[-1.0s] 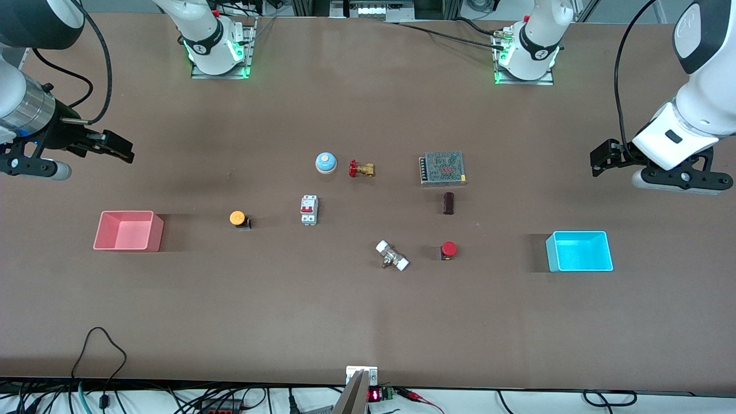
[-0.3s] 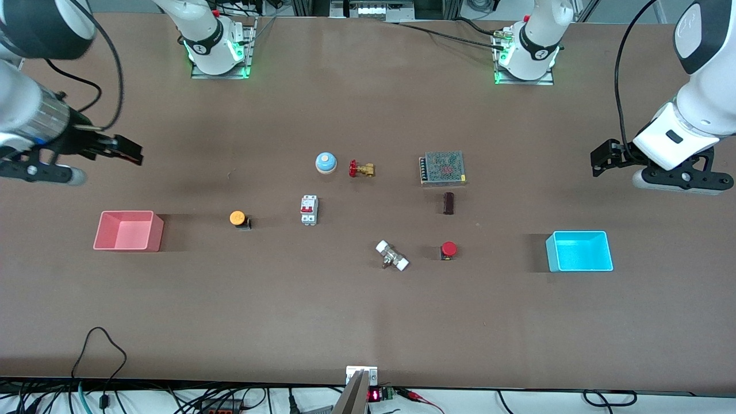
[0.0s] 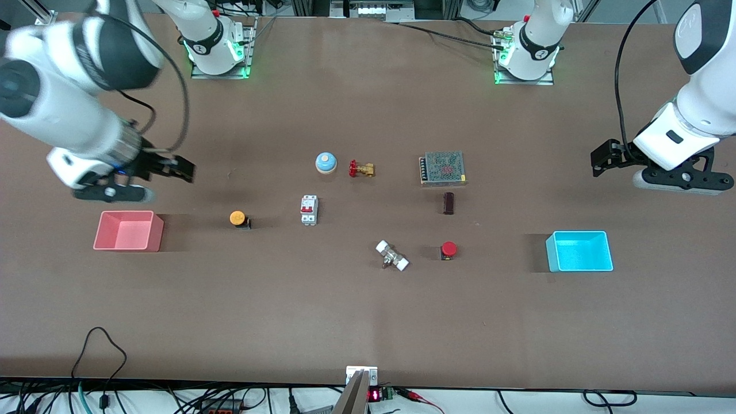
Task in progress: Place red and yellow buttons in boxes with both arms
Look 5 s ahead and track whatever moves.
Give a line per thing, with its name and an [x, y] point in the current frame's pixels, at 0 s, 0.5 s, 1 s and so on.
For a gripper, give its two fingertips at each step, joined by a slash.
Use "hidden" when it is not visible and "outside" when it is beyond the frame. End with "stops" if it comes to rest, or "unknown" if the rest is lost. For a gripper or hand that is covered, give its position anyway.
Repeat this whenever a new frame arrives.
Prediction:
yellow button: [239, 220] [239, 220] [239, 220] [239, 220] [239, 220] [239, 220] [226, 220] [185, 221] [145, 222] [119, 224] [122, 228]
red button: [449, 251] [449, 251] [449, 251] hidden hidden hidden hidden hidden hidden [574, 247] [575, 246]
robot's left gripper: [596, 173]/[642, 177] [559, 184]/[601, 191] [474, 228]/[511, 231] [436, 249]/[468, 250] [434, 252]/[461, 253] [442, 256]/[455, 256] [513, 252]/[527, 251] [577, 246]/[592, 245] [574, 252]/[587, 252] [565, 250]/[583, 250] [571, 251]/[604, 251]
robot's right gripper: [149, 177]/[188, 178] [190, 201]/[224, 203] [213, 210]/[244, 211] [221, 214]/[252, 214] [224, 220]/[254, 219] [227, 222]/[256, 221] [235, 223]/[248, 223] [209, 228]/[224, 228] [128, 219]/[145, 219] [117, 229]/[132, 228] [122, 232]/[136, 231]

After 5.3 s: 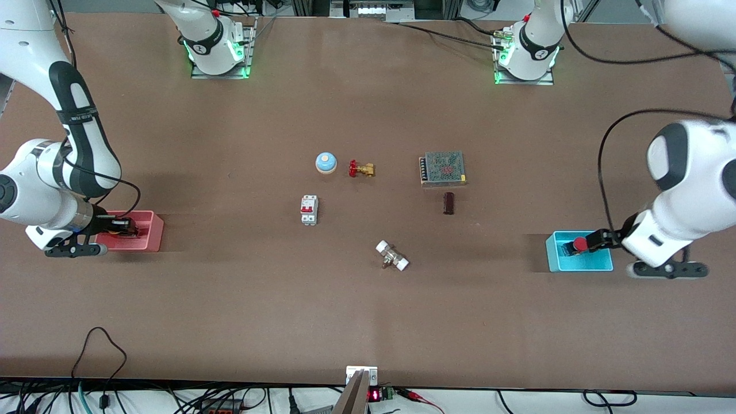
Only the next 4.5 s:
robot's left gripper: [590, 249]/[630, 249] [610, 206]/[656, 204] [603, 166]/[650, 165] [600, 155]/[647, 157] stops
robot's right gripper: [120, 231]/[134, 230] [123, 232]/[137, 232] [111, 233]/[142, 232] [91, 225]/[128, 221] [85, 172]/[128, 171] [81, 151]/[127, 151] [80, 153]/[125, 154] [80, 153]/[125, 153] [80, 152]/[125, 152] [75, 150]/[120, 151]

